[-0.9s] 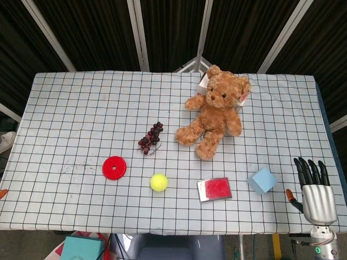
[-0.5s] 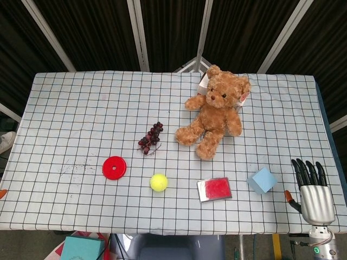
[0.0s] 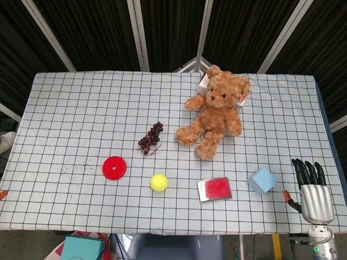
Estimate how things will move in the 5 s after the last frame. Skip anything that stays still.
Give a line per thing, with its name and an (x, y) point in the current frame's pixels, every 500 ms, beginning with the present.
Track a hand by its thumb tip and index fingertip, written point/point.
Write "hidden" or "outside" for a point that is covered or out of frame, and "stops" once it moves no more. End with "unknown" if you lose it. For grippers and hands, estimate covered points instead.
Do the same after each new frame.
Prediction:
right robot hand: (285, 191)/(293, 160) (272, 183)/(285, 151) (258, 152)/(269, 126) (247, 141)/(257, 120) (236, 139)/(244, 119) (230, 136)/(240, 118) (232, 132)/(240, 118) stops

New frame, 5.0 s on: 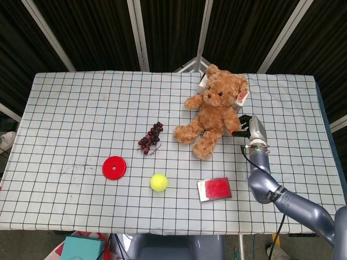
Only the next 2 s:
right robot hand: (230, 131)/(238, 119) (233, 133)/(240, 121) (231, 131)/(238, 119) (230, 132)/(238, 117) (229, 139)/(241, 113)

